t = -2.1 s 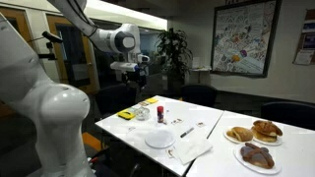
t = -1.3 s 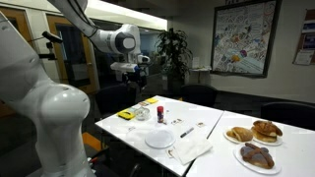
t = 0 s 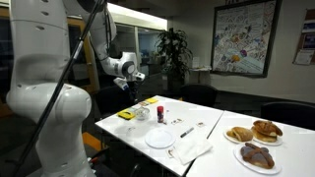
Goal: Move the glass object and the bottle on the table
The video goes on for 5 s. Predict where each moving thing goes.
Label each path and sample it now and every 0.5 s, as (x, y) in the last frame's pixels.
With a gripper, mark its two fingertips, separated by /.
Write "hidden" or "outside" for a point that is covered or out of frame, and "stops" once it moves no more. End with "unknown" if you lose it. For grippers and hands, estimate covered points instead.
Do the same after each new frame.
clear glass bowl: (142, 114) (142, 114) (142, 114) (142, 114) (142, 114) (142, 114) (145, 114) (149, 113) (152, 112) (154, 112) (158, 112)
gripper: (136, 102)/(132, 99) (129, 102)/(128, 101) (129, 104)/(129, 104) (129, 104)/(129, 104) (130, 107)/(130, 107) (132, 111)/(132, 111) (135, 113)/(135, 113) (141, 116)/(141, 116) (144, 114)/(144, 114) (147, 114)/(147, 114) (153, 114)/(153, 114)

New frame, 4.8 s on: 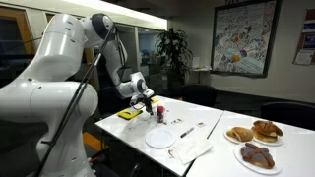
gripper: (152, 114)/(152, 114) (149, 113)/(149, 113) (142, 111)/(142, 111) (136, 105)/(137, 102) (133, 104)/(137, 98) (142, 108)/(147, 102) (150, 108)/(153, 101) (151, 108)/(153, 101) (154, 107)/(157, 100) (156, 109)/(160, 103) (159, 111)/(163, 106)

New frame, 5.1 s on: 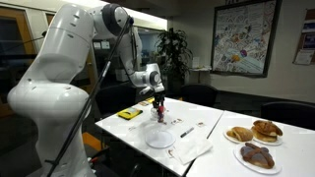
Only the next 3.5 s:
bottle with red cap: (160, 115) (163, 114) (177, 116) (180, 118) (179, 119) (178, 120) stops
gripper: (159, 111)/(163, 107) (161, 111)/(164, 108) (174, 113)/(178, 110) (179, 117)/(184, 113) (175, 116)/(180, 111) (176, 117)/(182, 114) (175, 119)/(181, 115) (171, 117)/(181, 110)

